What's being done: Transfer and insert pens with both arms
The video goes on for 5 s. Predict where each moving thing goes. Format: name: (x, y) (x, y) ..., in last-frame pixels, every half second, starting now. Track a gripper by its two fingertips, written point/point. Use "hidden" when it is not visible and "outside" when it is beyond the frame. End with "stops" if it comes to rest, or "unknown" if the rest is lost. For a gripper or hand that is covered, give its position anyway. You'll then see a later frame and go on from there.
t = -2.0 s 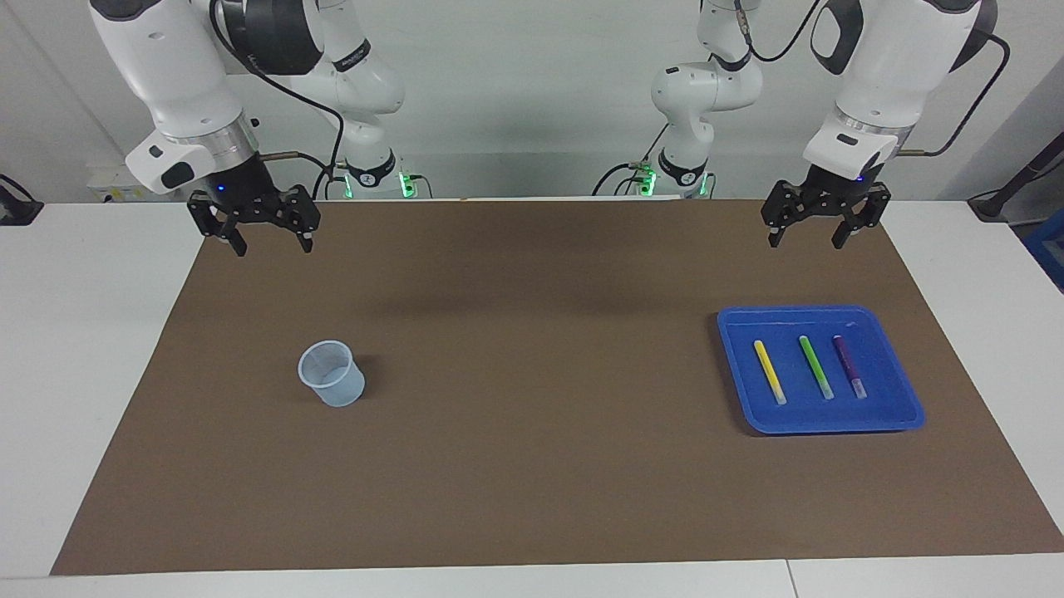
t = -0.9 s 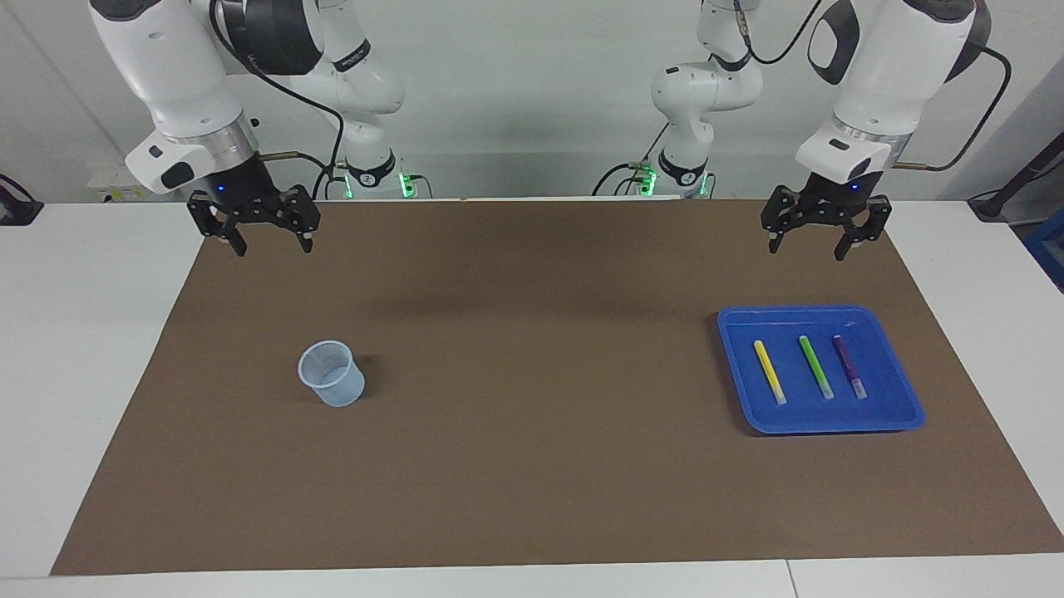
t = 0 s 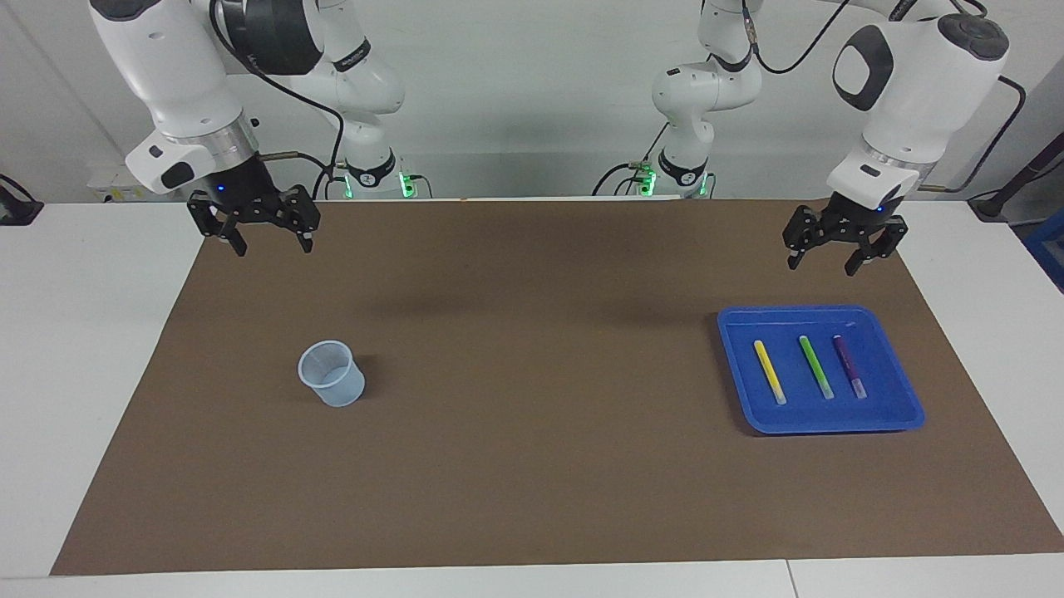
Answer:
yellow pen: (770, 372) (770, 372) (770, 372) (770, 372) (770, 372) (770, 372) (773, 372) (776, 369) (792, 360) (756, 326) (663, 301)
robot's left gripper: (795, 266)/(848, 271) (783, 299)/(834, 305) (778, 338)/(825, 343) (781, 373)/(823, 377) (765, 375)/(804, 379) (760, 379)/(796, 382) (766, 382)/(783, 384) (773, 381)/(781, 382) (792, 373)/(800, 374) (756, 339)/(763, 339) (667, 316)/(672, 312)
robot's right gripper: (246, 251)/(307, 248) (244, 248)/(306, 245) (249, 243)/(311, 240) (250, 243)/(312, 240) (251, 246)/(313, 243) (234, 250)/(295, 249) (228, 252)/(288, 251) (231, 252)/(291, 251) (222, 247)/(283, 247) (222, 237)/(284, 236) (281, 233)/(343, 222)

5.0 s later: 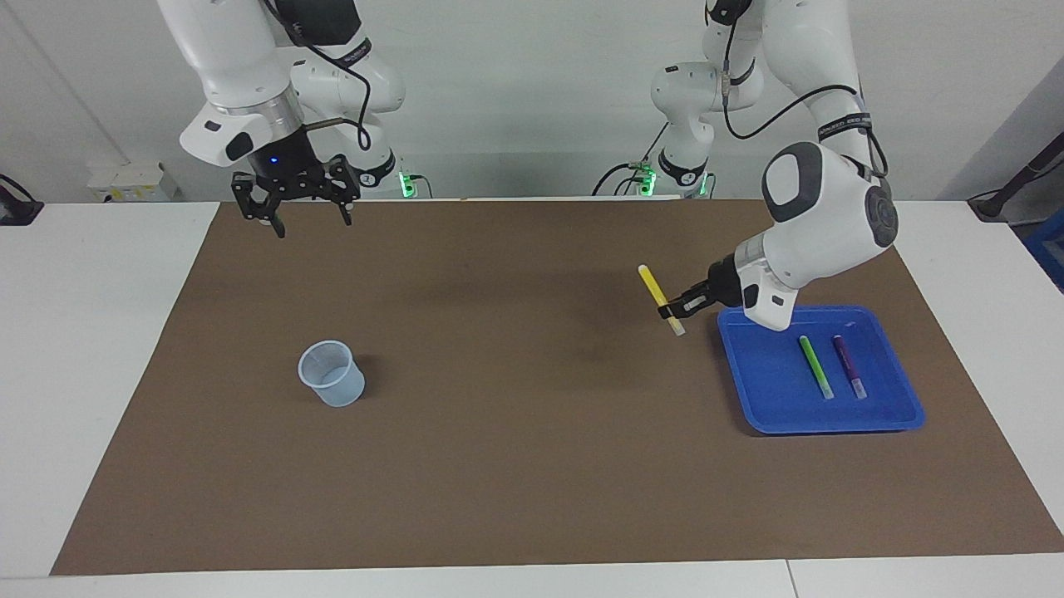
yellow pen: (662, 301) (613, 292) (565, 290) (546, 283) (529, 279) (523, 277) (522, 277) (522, 277) (518, 279) (474, 294) (389, 316)
robot's left gripper: (666, 316)/(671, 312) (615, 308)/(618, 302) (558, 303)/(560, 296) (552, 297)/(554, 289) (538, 294)/(540, 286) (531, 292)/(532, 284) (531, 291)/(532, 284) (531, 291)/(532, 284) (532, 301)/(538, 269) (538, 302)/(551, 267) (575, 297)/(607, 278)
robot's right gripper: (282, 233)/(344, 222) (353, 233)/(409, 214) (415, 247)/(465, 217) (460, 272)/(498, 247) (490, 274)/(524, 248) (501, 274)/(527, 253) (504, 275)/(515, 266) (506, 274)/(515, 266) (505, 274)/(513, 268) (475, 289)/(483, 283) (363, 314)/(373, 309)

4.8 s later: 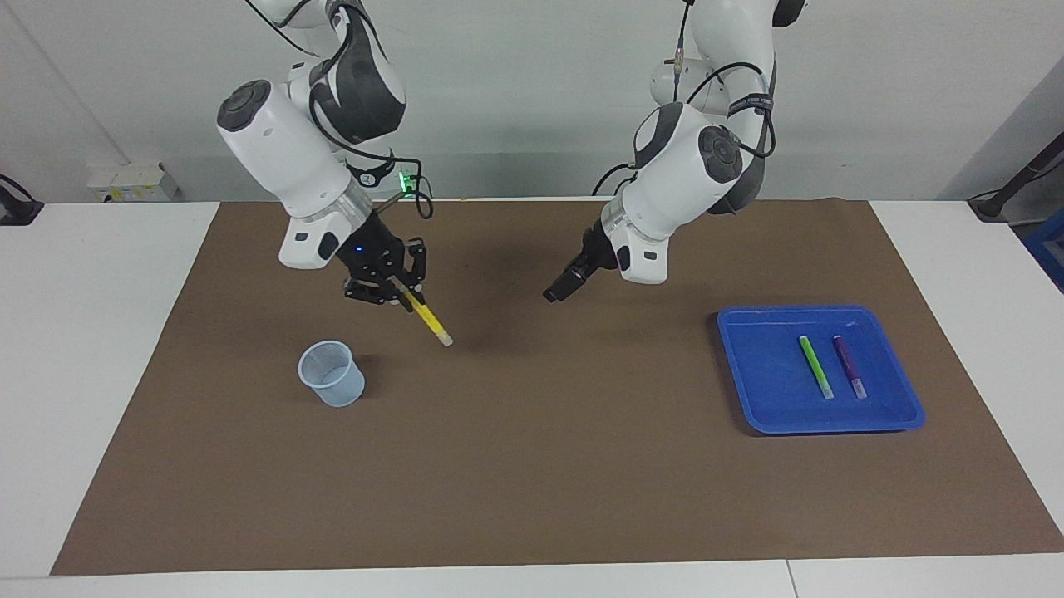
yellow pen: (422, 312) (343, 320) (308, 333) (314, 355) (323, 370) stops
green pen: (816, 367) (816, 367) (816, 367) (816, 367) (816, 367) (816, 367) (816, 367) (815, 367) (814, 365) (812, 361) (787, 350)
robot's left gripper: (549, 299)/(572, 270) (622, 301)/(660, 294) (729, 326)/(773, 329) (803, 341)/(848, 344) (805, 358)/(845, 361) (804, 373)/(840, 375) (802, 373)/(835, 375) (803, 375)/(826, 377) (814, 372)/(822, 373) (814, 371)/(822, 371) (783, 359)/(791, 359)
robot's right gripper: (414, 307)/(423, 302) (310, 312)/(320, 308) (293, 319)/(303, 315) (300, 342)/(309, 338) (289, 351)/(334, 332) (316, 346)/(369, 331) (308, 338)/(363, 325) (302, 332)/(358, 319) (300, 331)/(357, 318) (298, 319)/(355, 306) (335, 304)/(391, 296)

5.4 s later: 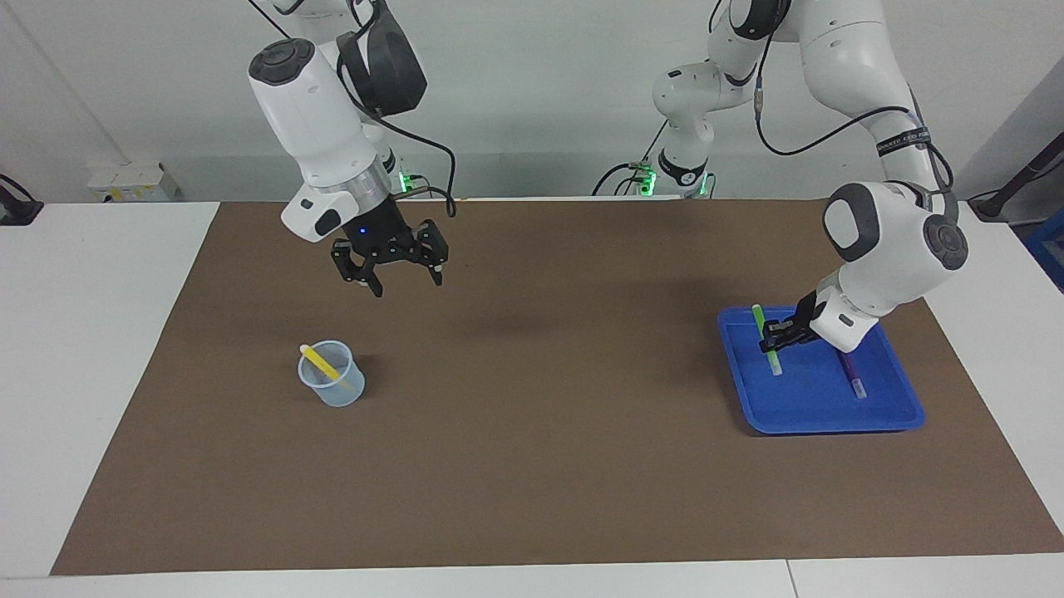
green pen: (766, 339) (724, 316) (654, 296) (600, 290) (548, 283) (520, 278) (516, 277) (512, 277) (508, 276) (493, 279) (440, 293)
robot's left gripper: (765, 349)/(772, 349) (722, 327)/(727, 323) (656, 309)/(659, 303) (609, 302)/(612, 296) (548, 296)/(550, 289) (524, 291)/(525, 283) (519, 289)/(520, 282) (518, 290)/(518, 282) (517, 290)/(517, 282) (521, 299)/(523, 276) (528, 301)/(533, 260)
robot's right gripper: (383, 293)/(437, 282) (413, 295)/(465, 280) (407, 300)/(455, 284) (418, 299)/(465, 281) (468, 294)/(514, 275) (473, 296)/(515, 279) (475, 287)/(508, 274) (489, 276)/(503, 271) (493, 274)/(504, 270) (472, 279)/(482, 276) (418, 290)/(429, 286)

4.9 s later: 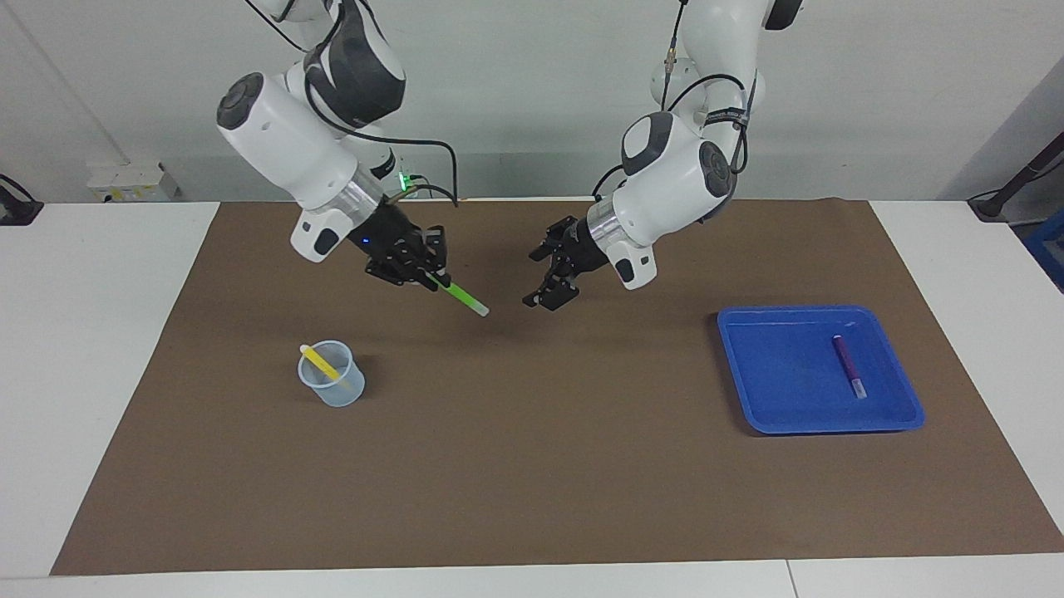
green pen: (455, 291) (333, 310) (303, 325) (315, 354) (327, 360) (331, 362) (330, 364) stops
robot's left gripper: (528, 303)/(532, 261) (552, 300)/(570, 266) (613, 304)/(649, 285) (715, 321)/(763, 320) (808, 355)/(859, 359) (831, 374)/(878, 377) (836, 372)/(880, 374) (835, 370)/(878, 372) (830, 368)/(871, 370) stops
robot's right gripper: (435, 288)/(445, 284) (314, 308)/(326, 303) (285, 317)/(298, 313) (293, 347)/(306, 342) (320, 356)/(330, 352) (302, 359)/(341, 345) (286, 346)/(339, 328) (272, 314)/(329, 295) (247, 274)/(310, 256) (321, 263)/(379, 249) (326, 263)/(384, 249)

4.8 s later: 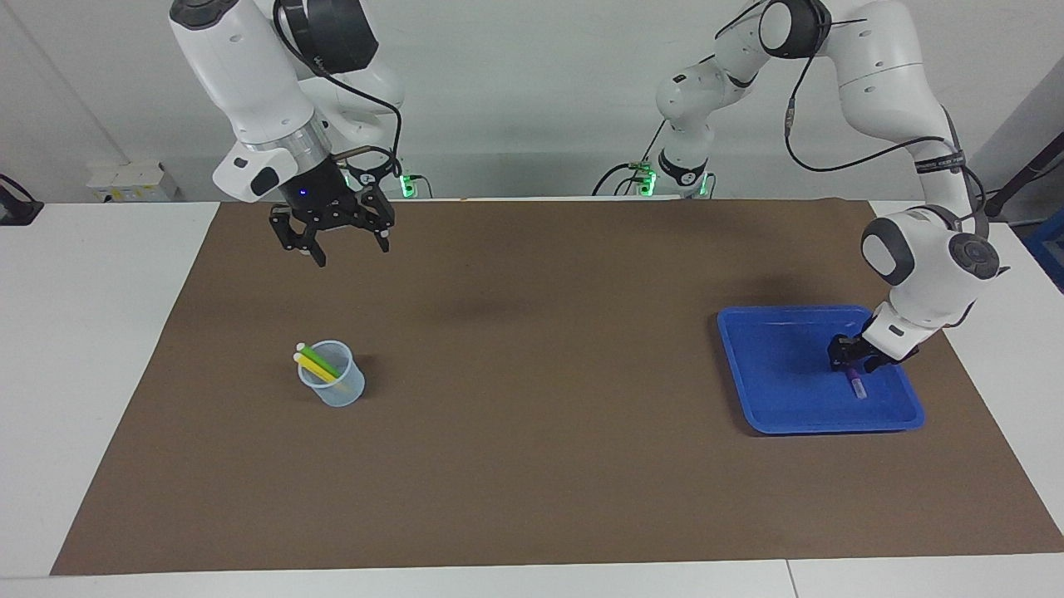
purple pen: (849, 365) (849, 365) (848, 367) (845, 367) (815, 358) (804, 346) (773, 326) (717, 314) (666, 304) (627, 301) (588, 294)
robot's left gripper: (837, 369)/(868, 370) (842, 370)/(860, 370) (846, 370)/(855, 371) (845, 372)/(853, 372) (812, 361)/(820, 362) (801, 352)/(808, 351) (772, 331)/(777, 328) (712, 320)/(716, 315) (667, 312)/(670, 306) (629, 311)/(630, 303) (586, 302)/(587, 294)
robot's right gripper: (326, 262)/(384, 249) (332, 270)/(390, 256) (335, 277)/(393, 264) (337, 278)/(392, 265) (327, 283)/(383, 270) (354, 281)/(403, 272) (393, 274)/(433, 271) (435, 261)/(471, 261) (475, 252)/(506, 256) (503, 246)/(533, 252) (535, 258)/(562, 263)

